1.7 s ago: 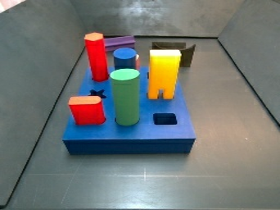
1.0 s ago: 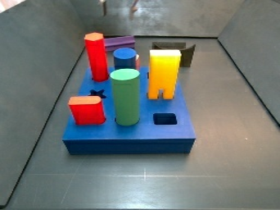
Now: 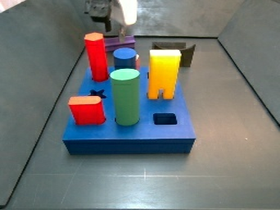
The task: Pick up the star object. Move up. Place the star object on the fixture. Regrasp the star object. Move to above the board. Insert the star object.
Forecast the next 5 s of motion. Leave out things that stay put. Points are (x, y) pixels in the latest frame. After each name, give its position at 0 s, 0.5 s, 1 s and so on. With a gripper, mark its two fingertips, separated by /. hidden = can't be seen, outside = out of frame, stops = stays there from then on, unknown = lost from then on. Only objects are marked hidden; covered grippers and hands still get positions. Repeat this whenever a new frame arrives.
gripper: (122, 41)/(110, 33) (122, 44)/(113, 35) (120, 42)/(113, 33) (121, 44)/(117, 35) (125, 46)/(120, 36) (125, 47)/(119, 38) (125, 53)/(120, 43) (123, 54)/(121, 48) (122, 54)/(120, 49) (121, 52)/(119, 48) (121, 46)/(119, 42)

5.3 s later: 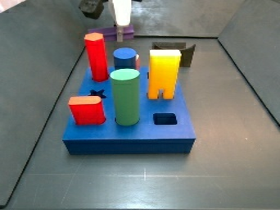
purple star peg: (111, 34) (110, 26) (110, 18) (109, 14) hidden (117, 1) (125, 4) (139, 7) (152, 4) (158, 1) hidden
gripper: (121, 41)/(118, 37) (121, 34)/(119, 30) (120, 25)/(118, 22) (120, 16)/(117, 13) (118, 2)/outside (127, 3)/(121, 1) (140, 7)/(130, 6) (152, 9)/(139, 9) (163, 6)/(149, 7) (169, 5)/(155, 6) (174, 5)/(161, 6)

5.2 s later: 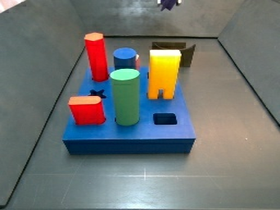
purple star peg: hidden hidden (177, 11) (177, 28) (176, 35) (175, 39) (175, 42) stops
gripper: (177, 5)/(164, 6) (184, 5)/(170, 6) (181, 21)/(168, 21) (180, 39)/(168, 39) (186, 52)/(164, 52) (191, 41)/(164, 41) (194, 24)/(166, 24) (203, 8)/(171, 7) outside outside outside

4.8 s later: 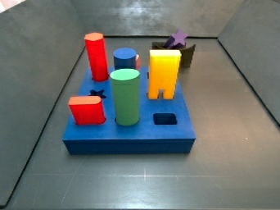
purple star peg: (175, 42) (175, 42) (175, 42) (175, 42) (175, 42) (175, 42) (175, 42) (174, 43) (172, 25) (172, 12) hidden
gripper: outside outside outside outside outside (196, 19)/(166, 20) (193, 37)/(165, 38) (183, 42)/(171, 42) (182, 24)/(169, 23) (184, 2)/(170, 2) outside

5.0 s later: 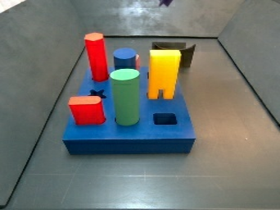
purple star peg: hidden hidden (140, 1) (136, 4) (125, 6) (102, 14) (91, 28) (90, 44) (88, 57) (88, 59) (88, 60)
gripper: outside outside outside outside outside outside (87, 5)/(62, 5) (95, 39)/(72, 40) (99, 41)/(78, 44) (102, 43)/(81, 47) (104, 45)/(84, 48)

